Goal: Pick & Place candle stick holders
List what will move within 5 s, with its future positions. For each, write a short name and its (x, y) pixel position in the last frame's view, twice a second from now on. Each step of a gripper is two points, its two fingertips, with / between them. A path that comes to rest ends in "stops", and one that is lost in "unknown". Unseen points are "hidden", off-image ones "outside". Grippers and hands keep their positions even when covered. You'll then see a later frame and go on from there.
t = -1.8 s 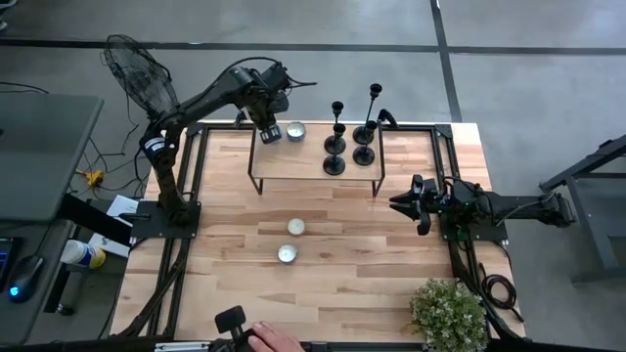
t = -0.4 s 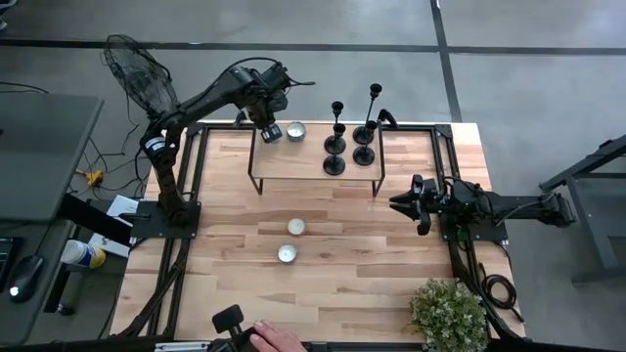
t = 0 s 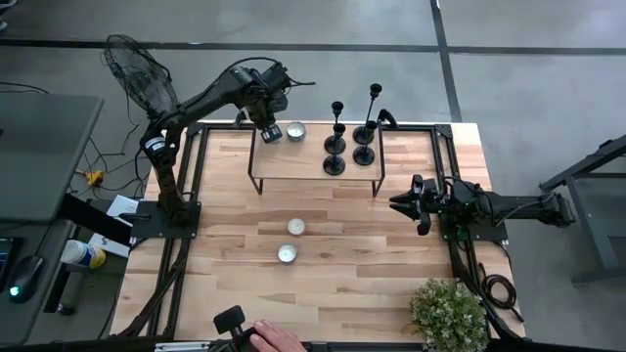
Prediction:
robot's left gripper: (268, 125)/(268, 125) (267, 124)/(268, 125) (265, 120)/(266, 123) (258, 124)/(260, 127) (266, 161)/(266, 165) (254, 189)/(254, 193) (262, 228)/(265, 230) (276, 241)/(279, 243) (282, 245)/(287, 249) (279, 245)/(286, 251) (277, 244)/(283, 249)

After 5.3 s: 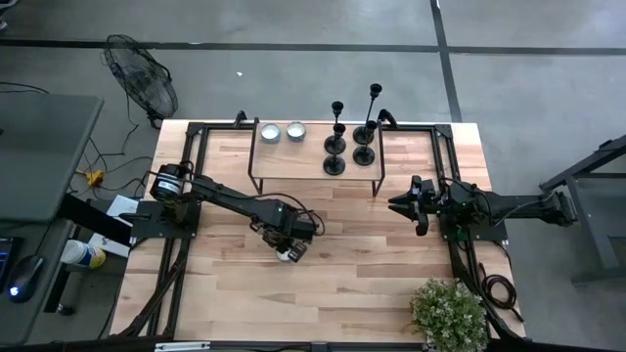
white candle in silver holder: (286, 253) (285, 254) (287, 254) (283, 240) (280, 226) (277, 212) (275, 194) (273, 179) (270, 171) stops
robot's left gripper: (279, 246)/(281, 248) (280, 248)/(280, 248) (281, 248)/(281, 248) (281, 243)/(281, 243) (274, 231)/(274, 231) (272, 201)/(272, 201) (271, 185)/(271, 185) (268, 169)/(268, 169) (266, 162)/(266, 162) stops

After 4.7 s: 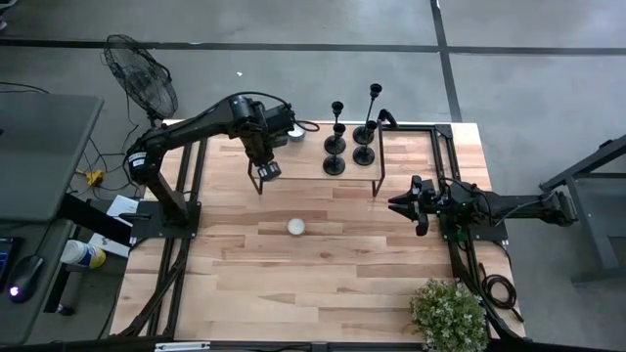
white candle in silver holder: (267, 170) (268, 168) (267, 167) (264, 165) (264, 161) (267, 156) stops
robot's left gripper: (265, 161)/(265, 161) (266, 158)/(266, 158) (265, 156)/(265, 156) (265, 156)/(265, 156) (262, 150)/(262, 150) (262, 145)/(262, 145) stops

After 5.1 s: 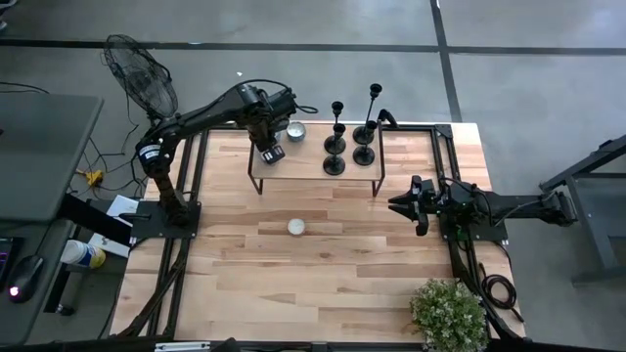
robot's left gripper: (265, 144)/(267, 146) (263, 135)/(267, 142) (253, 139)/(257, 146) (259, 156)/(261, 164) (264, 185)/(261, 194) (275, 217)/(273, 226) (283, 224)/(282, 232) (291, 220)/(289, 228) (295, 221)/(293, 229) (292, 218)/(290, 226) (288, 217)/(287, 225)

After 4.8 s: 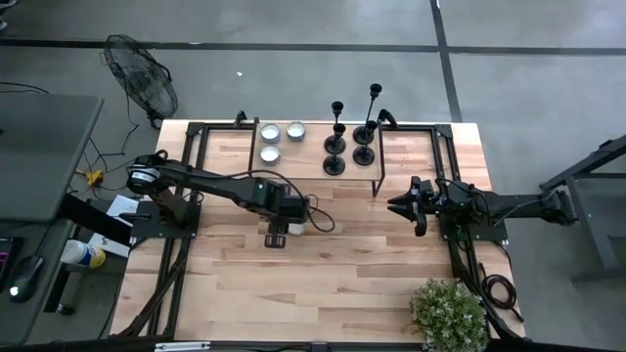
robot's left gripper: (287, 217)/(286, 225) (293, 223)/(292, 231) (294, 227)/(293, 235) (294, 221)/(294, 229) (296, 226)/(295, 234) stops

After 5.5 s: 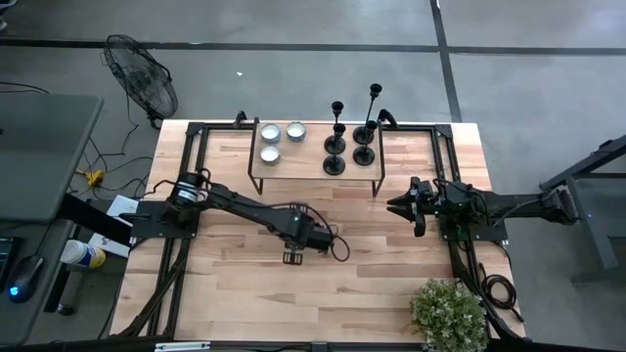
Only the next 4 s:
robot's left gripper: (299, 228)/(298, 236) (300, 224)/(298, 232) (297, 227)/(296, 235) (296, 229)/(295, 234) (294, 232)/(294, 232) (292, 235)/(292, 235) (291, 233)/(291, 233) (292, 242)/(291, 245) (302, 232)/(300, 244)

